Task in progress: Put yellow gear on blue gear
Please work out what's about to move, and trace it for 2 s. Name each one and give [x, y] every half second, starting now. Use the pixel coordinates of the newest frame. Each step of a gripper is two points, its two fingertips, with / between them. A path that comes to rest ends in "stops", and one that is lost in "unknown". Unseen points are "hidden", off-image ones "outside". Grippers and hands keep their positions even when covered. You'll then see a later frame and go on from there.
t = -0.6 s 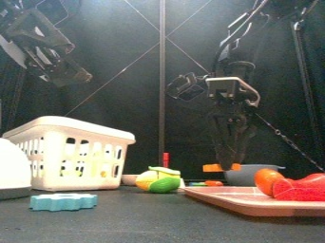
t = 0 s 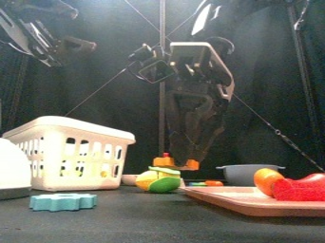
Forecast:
yellow-orange gear: [176, 164] [110, 159] [79, 178] [67, 181] [62, 184]
left gripper: [95, 46]/[77, 13] [87, 30]/[67, 0] stops
right gripper: [180, 167]/[191, 165] [108, 164]/[129, 164] [75, 185]/[106, 183] [62, 189]/[97, 186] [56, 192]/[91, 189]

